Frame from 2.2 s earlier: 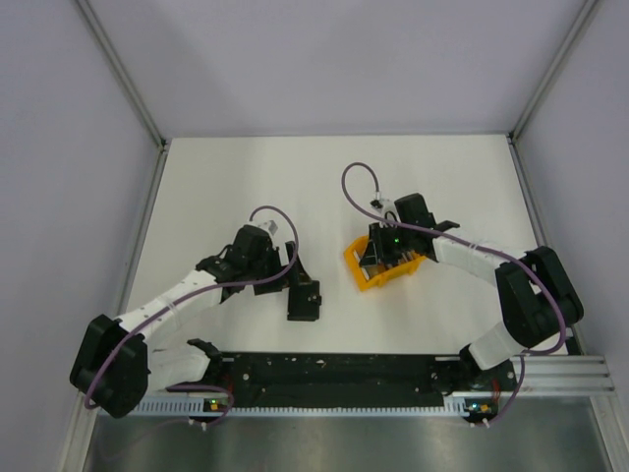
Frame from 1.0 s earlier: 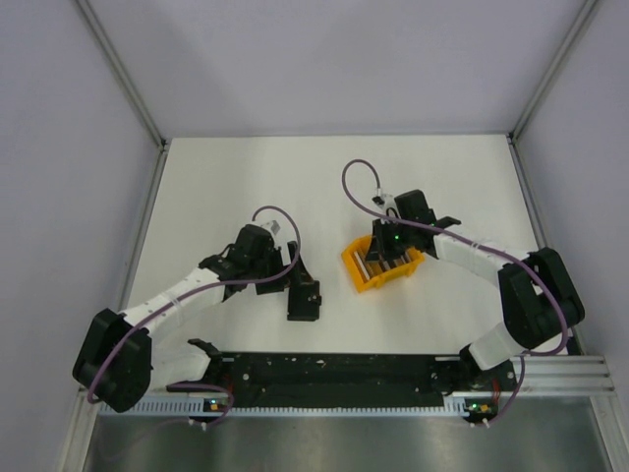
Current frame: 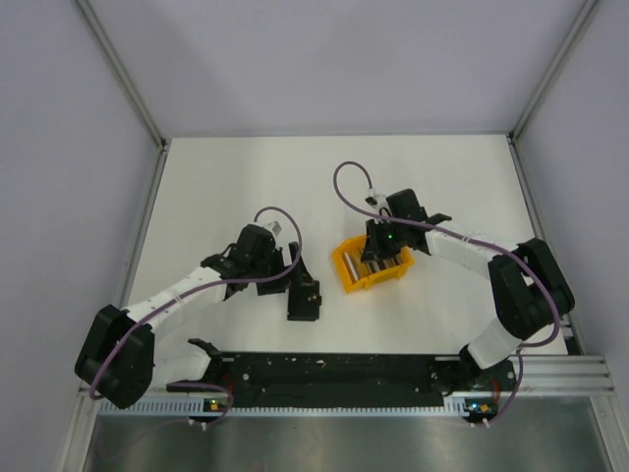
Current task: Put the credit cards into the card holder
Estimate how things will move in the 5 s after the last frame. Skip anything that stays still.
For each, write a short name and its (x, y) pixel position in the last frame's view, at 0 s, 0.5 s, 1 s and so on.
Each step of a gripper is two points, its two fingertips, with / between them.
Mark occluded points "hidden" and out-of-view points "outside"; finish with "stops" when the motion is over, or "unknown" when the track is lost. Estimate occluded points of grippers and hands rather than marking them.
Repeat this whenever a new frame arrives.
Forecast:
yellow plastic bin: (372, 261) (371, 262) (370, 262) (370, 262) (370, 262) (370, 262) (375, 259) (387, 253) stops
gold credit card: (359, 265) (358, 266) (357, 266) (357, 266) (357, 266) (357, 266) (363, 264) (375, 254) (370, 248) (342, 266) (309, 290)
robot's left gripper: (286, 289)/(313, 282) (286, 290)/(313, 282) (286, 289)/(313, 282) (286, 289)/(313, 282) (286, 289)/(313, 282) (286, 289)/(313, 282) (286, 289)/(313, 282) (286, 289)/(313, 282) (276, 286)/(304, 277) (244, 290)/(274, 276) (228, 296)/(258, 278)
robot's right gripper: (361, 260)/(362, 260) (357, 262)/(360, 261) (356, 262)/(358, 261) (354, 262)/(358, 262) (353, 263)/(357, 262) (352, 267)/(355, 267) (361, 266)/(361, 266) (373, 259)/(373, 259) (377, 246)/(377, 246) (345, 263)/(345, 263) (311, 289)/(311, 289)

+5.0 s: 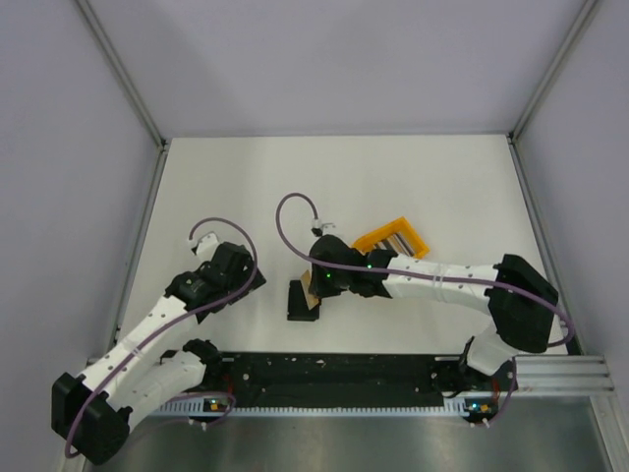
black card holder: (304, 301) (304, 301) (304, 301) (304, 301) (306, 300) (311, 296) (315, 293) (314, 294) (311, 293) (304, 293) (297, 294)
gold credit card: (310, 289) (308, 296) (322, 296) (329, 297) (328, 296) (327, 294) (322, 292) (313, 293) (308, 295) (303, 294) (294, 292)
robot's left gripper: (228, 296)/(258, 278) (227, 299)/(258, 281) (257, 297)/(286, 287) (272, 302)/(284, 299) (284, 307)/(284, 307) (296, 305)/(296, 305) (301, 304)/(301, 304) (300, 302)/(300, 302) (279, 300)/(291, 297) (257, 305)/(272, 300) (257, 307)/(265, 304)
robot's right gripper: (310, 290)/(310, 290) (308, 296)/(308, 296) (326, 295)/(326, 295) (332, 298)/(332, 298) (327, 296)/(327, 296) (328, 296)/(328, 296) (319, 293)/(319, 293) (308, 295)/(308, 295) (309, 298)/(309, 298) (302, 296)/(302, 296) (294, 293)/(294, 293)

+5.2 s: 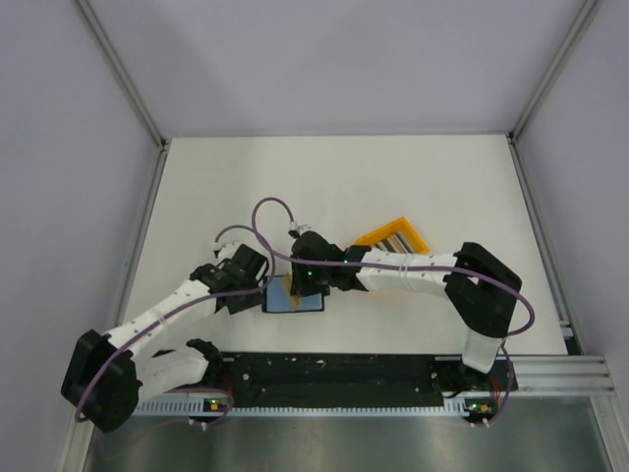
gold credit card: (291, 291) (293, 282) (296, 274) (324, 283) (326, 285) (325, 286) (323, 288) (318, 290) (301, 284) (296, 278) (312, 277)
robot's left gripper: (243, 306)/(256, 301) (251, 293)/(267, 286) (254, 301)/(268, 295) (258, 307)/(267, 304) (261, 307)/(269, 304) (261, 307)/(269, 304) (261, 307)/(269, 304) (262, 307)/(269, 304) (262, 307)/(269, 304) (258, 304)/(265, 302) (258, 304)/(264, 301)
robot's right gripper: (292, 293)/(292, 293) (290, 291)/(290, 291) (297, 275)/(297, 275) (325, 285)/(325, 285) (326, 286)/(326, 286) (324, 288)/(324, 288) (325, 289)/(325, 289) (318, 291)/(318, 291) (303, 288)/(303, 288) (292, 282)/(292, 282) (315, 271)/(315, 271)

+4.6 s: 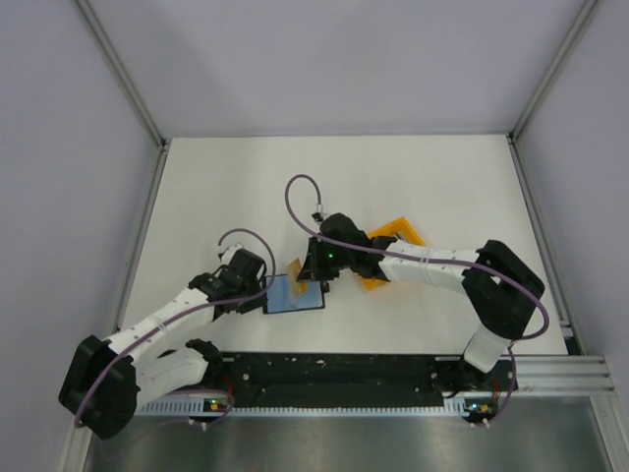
gold credit card: (297, 277) (318, 277) (317, 283) (318, 284) (322, 284) (325, 284) (319, 284) (307, 283) stops
robot's left gripper: (257, 304)/(264, 301) (260, 304)/(267, 301) (274, 306)/(283, 303) (292, 291)/(301, 287) (260, 293)/(271, 289) (257, 309)/(266, 306) (263, 306)/(270, 303) (265, 306)/(272, 303) (246, 307)/(262, 300) (263, 303)/(283, 296) (267, 304)/(279, 300)
robot's right gripper: (298, 278)/(298, 278) (319, 278)/(319, 278) (317, 285)/(317, 285) (317, 285)/(317, 285) (325, 285)/(325, 285) (324, 286)/(324, 286) (320, 286)/(320, 286) (300, 286)/(300, 286) (296, 287)/(296, 287) (306, 285)/(306, 285) (303, 282)/(303, 282)

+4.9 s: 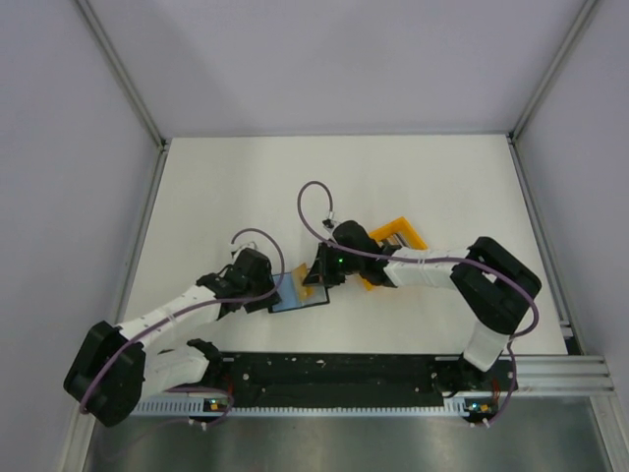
gold credit card: (303, 281) (308, 286) (307, 283) (305, 284) (304, 286) (303, 285) (300, 287) (299, 289) (298, 289) (295, 290) (293, 289)
robot's right gripper: (304, 283)/(304, 283) (308, 287)/(308, 287) (307, 284)/(307, 284) (306, 285)/(306, 285) (305, 288)/(305, 288) (304, 285)/(304, 285) (301, 290)/(301, 290) (296, 292)/(301, 292) (303, 290)/(312, 290) (297, 295)/(305, 295) (294, 292)/(299, 292)

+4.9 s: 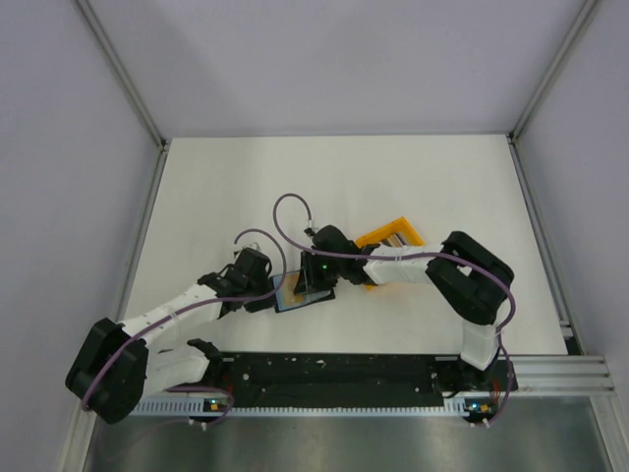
robot's left gripper: (274, 303)/(275, 303) (274, 304)/(274, 304) (270, 303)/(274, 301) (266, 297)/(274, 294) (262, 294)/(278, 289) (260, 295)/(282, 288) stops
robot's right gripper: (295, 293)/(300, 292) (294, 293)/(299, 293) (310, 287)/(320, 285) (319, 291)/(329, 289) (325, 264)/(339, 261) (355, 249)/(374, 248) (352, 259)/(370, 258) (349, 264)/(366, 262) stops

